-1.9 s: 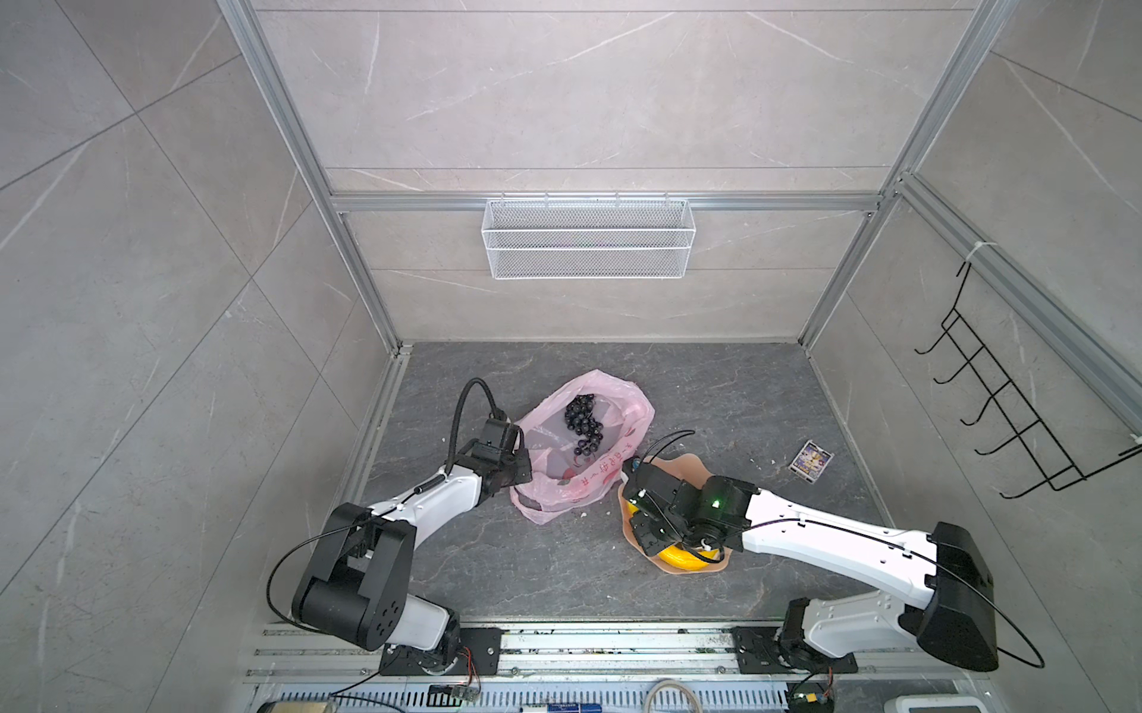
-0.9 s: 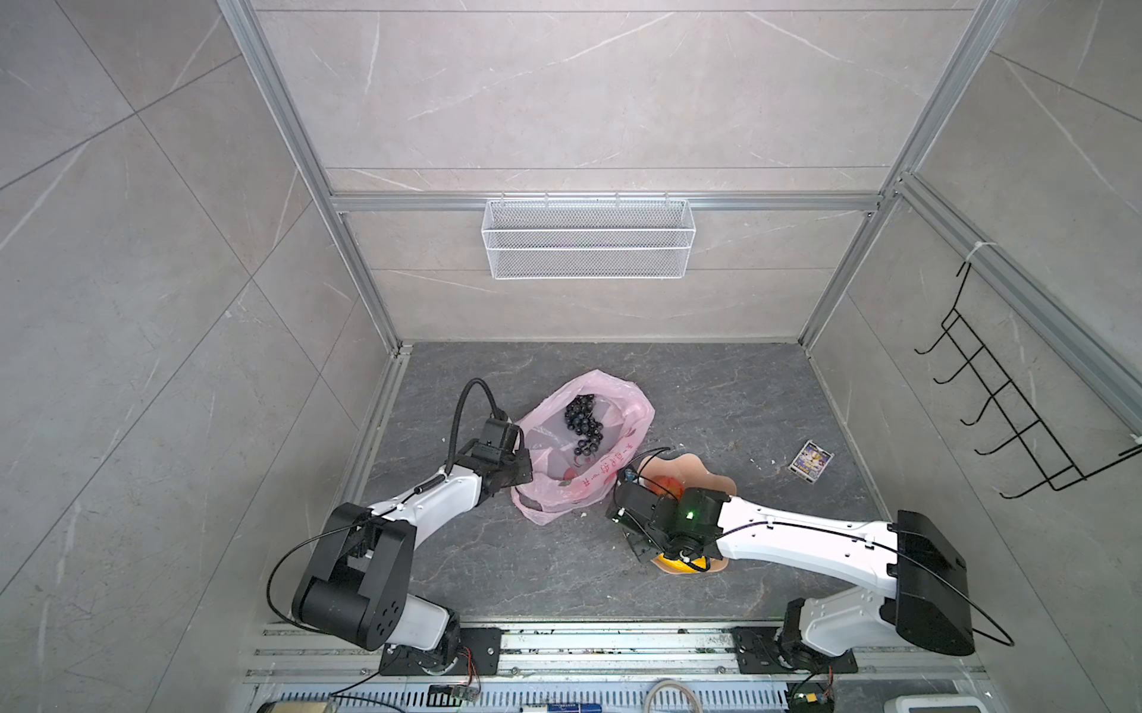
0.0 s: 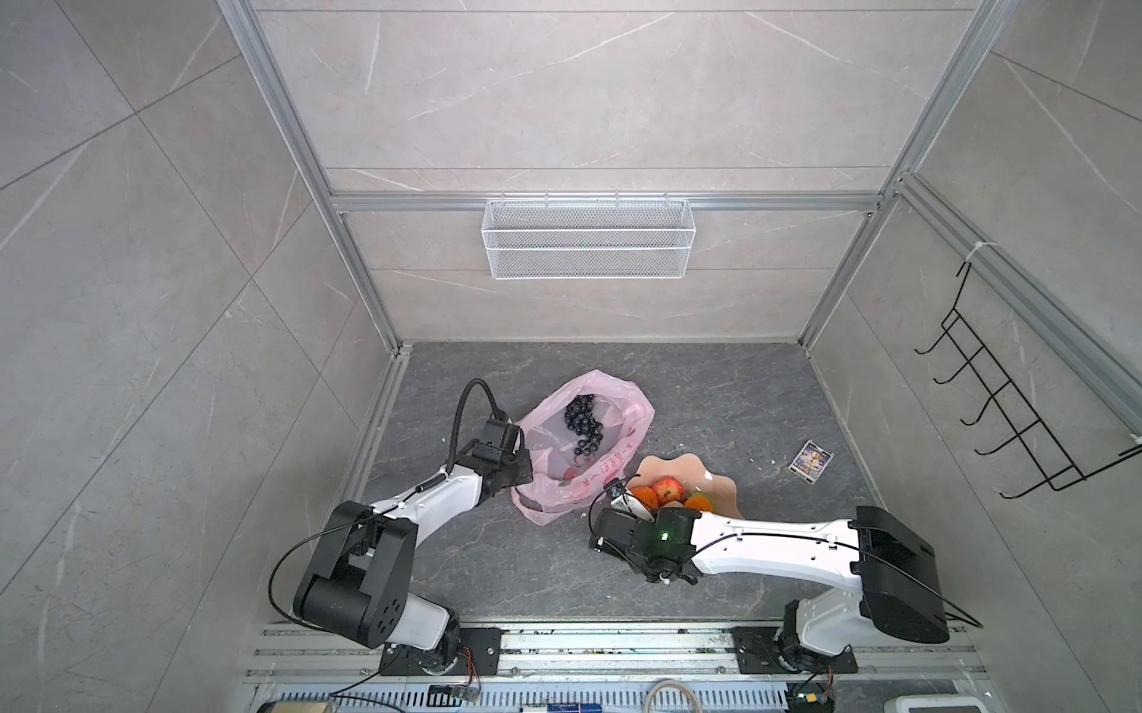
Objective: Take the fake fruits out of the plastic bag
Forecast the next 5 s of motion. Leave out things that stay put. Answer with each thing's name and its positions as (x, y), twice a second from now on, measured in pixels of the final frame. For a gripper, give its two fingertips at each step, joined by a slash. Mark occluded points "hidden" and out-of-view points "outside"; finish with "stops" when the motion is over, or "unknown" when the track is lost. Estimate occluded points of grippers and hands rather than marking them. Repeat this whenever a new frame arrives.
right gripper: (594, 542)/(607, 528) (601, 538)/(614, 522) (600, 462)/(600, 439) (600, 429)/(595, 409) (601, 415)/(593, 399) (599, 415)/(590, 399) (597, 415)/(588, 399) (594, 411)/(586, 397) (589, 405)/(583, 394) (586, 401)/(581, 394) (580, 400)/(577, 395)

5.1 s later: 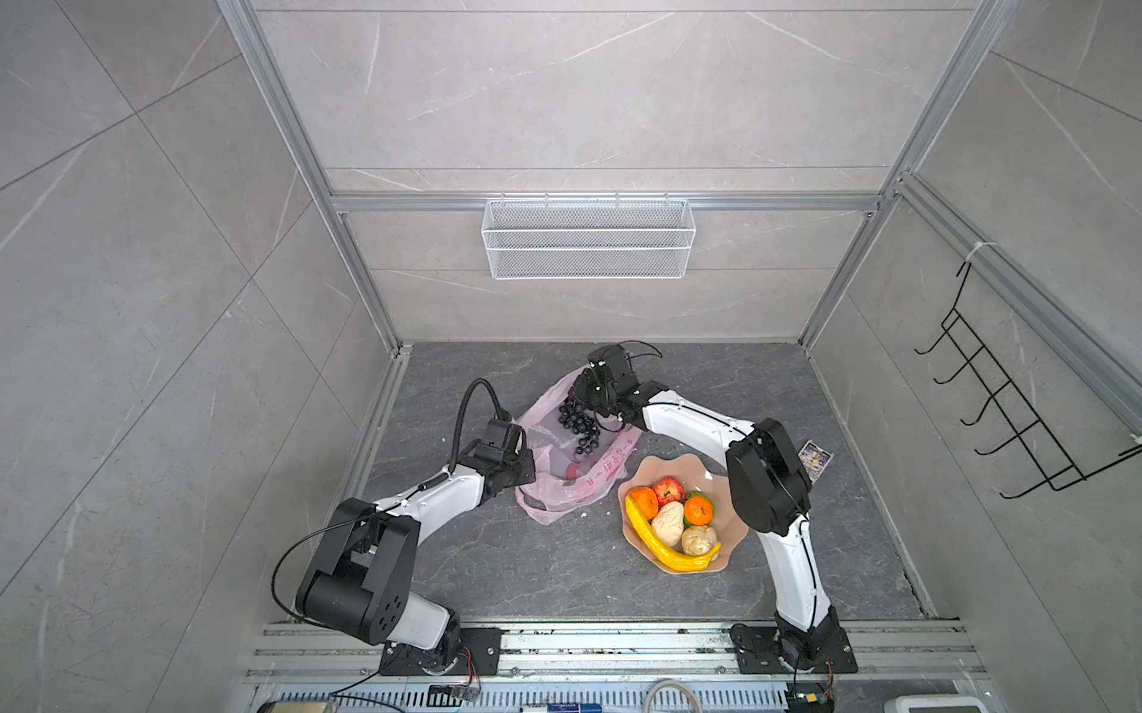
bunch of dark grapes: (580, 422) (584, 425) (581, 433) (571, 438) (590, 429) (641, 432) (730, 462) (757, 502) (750, 518) (735, 518) (726, 515)
right gripper: (578, 399)/(575, 394) (583, 403)/(580, 396) (577, 411)/(576, 404) (568, 417)/(567, 410) (591, 403)/(590, 396) (651, 409)/(650, 400) (739, 444)/(739, 435) (764, 486)/(764, 477) (754, 499)/(754, 490) (733, 492)/(733, 483) (721, 485)/(721, 476)

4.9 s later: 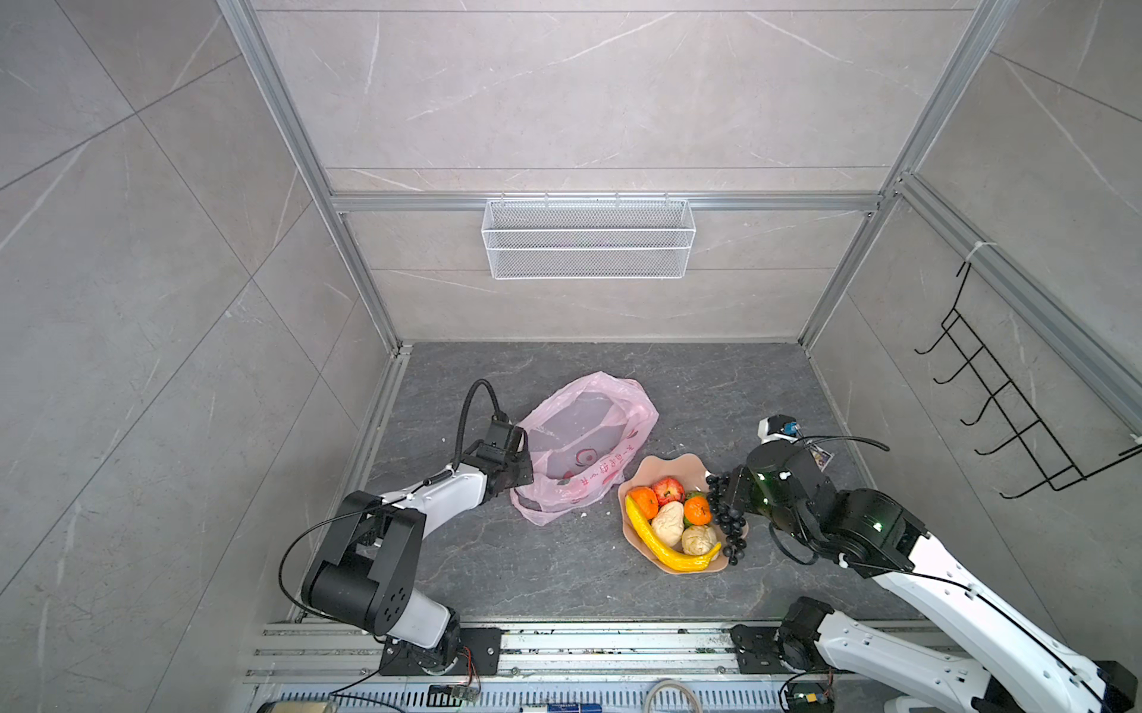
pink plastic bag: (582, 444) (582, 444) (582, 444) (582, 444) (582, 443) (592, 429) (614, 398) (625, 385) stops
bunch of dark grapes: (726, 515) (721, 506) (710, 490) (705, 487) (703, 484) (702, 483) (701, 483) (701, 483) (698, 481) (680, 472) (653, 459)
peach scalloped bowl: (682, 513) (682, 513) (682, 513) (682, 513) (682, 513) (682, 513) (682, 513) (682, 513) (680, 512) (667, 508) (647, 501)
yellow banana: (666, 545) (665, 545) (664, 545) (664, 545) (664, 545) (664, 545) (664, 545) (664, 545) (662, 545) (651, 541) (636, 533)
red apple: (669, 490) (669, 490) (669, 490) (669, 490) (669, 490) (669, 490) (669, 490) (669, 490) (666, 489) (652, 485) (631, 480)
cream pear: (667, 522) (667, 522) (667, 522) (667, 522) (667, 522) (667, 522) (667, 522) (667, 522) (665, 522) (654, 518) (638, 510)
round orange: (698, 510) (698, 510) (698, 510) (698, 511) (699, 512) (699, 512) (699, 512) (699, 512) (698, 511) (689, 501) (675, 488)
red-orange fruit: (642, 503) (642, 503) (642, 503) (642, 503) (642, 503) (642, 503) (642, 503) (642, 503) (640, 502) (628, 500) (610, 497)
round tan fruit: (698, 540) (698, 540) (698, 540) (698, 540) (698, 540) (698, 540) (698, 540) (698, 540) (697, 539) (686, 531) (670, 518)
green fruit: (694, 501) (694, 501) (694, 501) (693, 503) (691, 506) (691, 506) (691, 506) (691, 506) (688, 506) (676, 501) (658, 493)
left gripper: (526, 469)/(526, 474) (526, 469)/(526, 474) (526, 469)/(526, 474) (526, 469)/(526, 474) (528, 468)/(528, 473) (539, 448)/(539, 453) (561, 403)/(561, 409) (570, 391)/(569, 401) (556, 414)/(552, 428) (545, 435)/(537, 451) (539, 448)/(529, 463)
right gripper: (723, 487)/(723, 478) (713, 476)/(712, 468) (697, 465)/(696, 458) (683, 465)/(681, 457) (678, 468)/(675, 456) (693, 475)/(692, 456) (722, 490)/(726, 469) (726, 515)/(730, 499) (722, 520)/(725, 509) (712, 515)/(714, 505) (697, 505)/(699, 496)

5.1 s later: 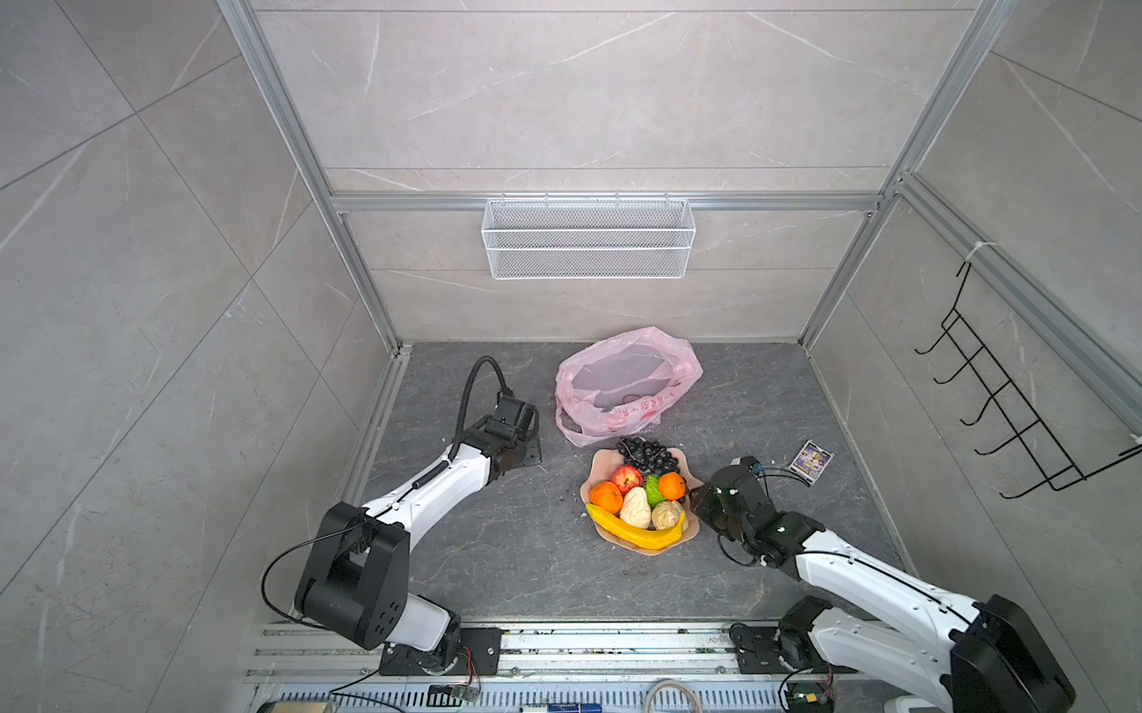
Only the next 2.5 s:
left gripper: (539, 449)/(528, 463) (530, 455)/(517, 469) (516, 446)/(501, 450) (501, 437)/(485, 431) (491, 469)/(430, 472) (475, 462)/(414, 463)
right gripper: (691, 501)/(692, 492) (673, 494)/(674, 481) (699, 480)/(706, 462) (726, 467)/(737, 442) (721, 460)/(785, 469) (730, 456)/(792, 465)

